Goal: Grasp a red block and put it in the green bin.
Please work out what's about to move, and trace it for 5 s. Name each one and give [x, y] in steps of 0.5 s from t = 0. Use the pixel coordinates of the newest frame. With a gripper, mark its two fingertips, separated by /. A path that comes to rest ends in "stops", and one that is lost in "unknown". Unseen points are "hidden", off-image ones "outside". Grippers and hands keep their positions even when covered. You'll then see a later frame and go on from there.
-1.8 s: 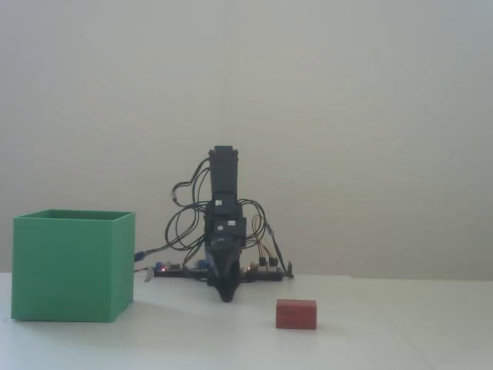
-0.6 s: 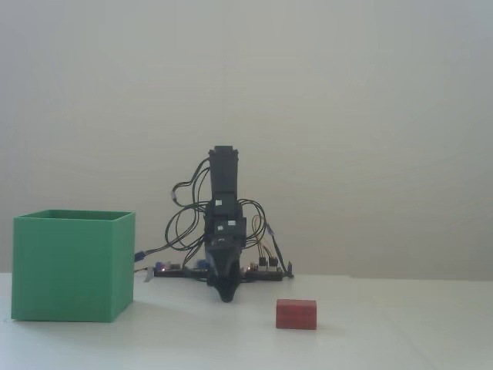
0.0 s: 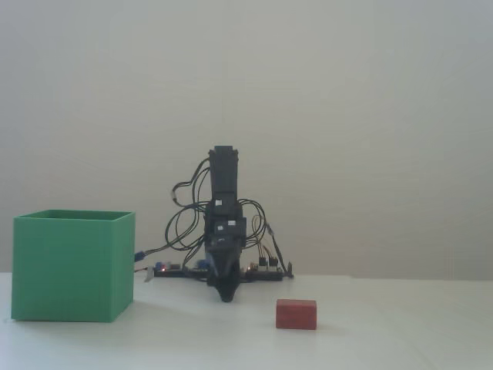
black robot gripper: [226, 298]/[227, 301] [226, 298]/[227, 301] [220, 269]/[220, 272] [221, 238]/[216, 243] [248, 221]/[235, 227] [275, 240]/[268, 239] [304, 243]/[293, 245] [313, 260]/[305, 259] [313, 264]/[310, 261] [309, 280]/[306, 274] [312, 302]/[306, 295]

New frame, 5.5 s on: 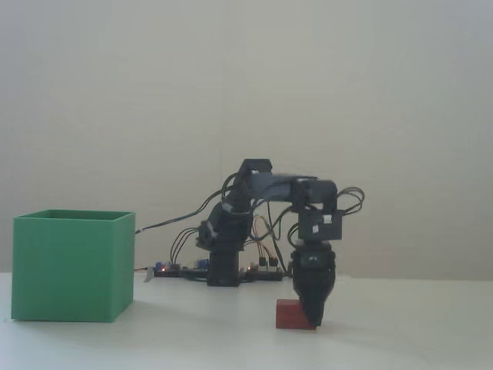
red block: [297, 314] [294, 315] [292, 316] [290, 317] [290, 318] [279, 289] [200, 150] [129, 140] [81, 154] [64, 168] hidden
black robot gripper: [315, 325]/[307, 315] [313, 327]/[305, 318] [310, 329]/[303, 321] [305, 332]/[301, 324] [287, 332]/[293, 325] [275, 303]/[283, 299] [189, 146]/[210, 165] [114, 131]/[137, 157] [64, 146]/[85, 172] [46, 160]/[68, 185] [40, 157]/[61, 184]

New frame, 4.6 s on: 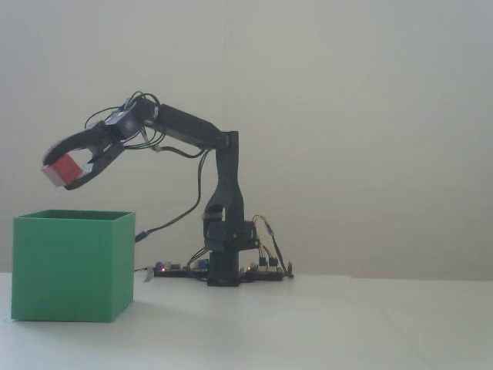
black robot gripper: [44, 163]/[66, 188] [39, 156]/[60, 183] [40, 152]/[62, 181] [99, 126]/[115, 158] [180, 135]/[197, 169] [202, 235]/[212, 241] [215, 296]/[218, 298] [214, 298]/[217, 300] [214, 298]/[216, 301] [214, 298]/[216, 301] [222, 298]/[223, 301]

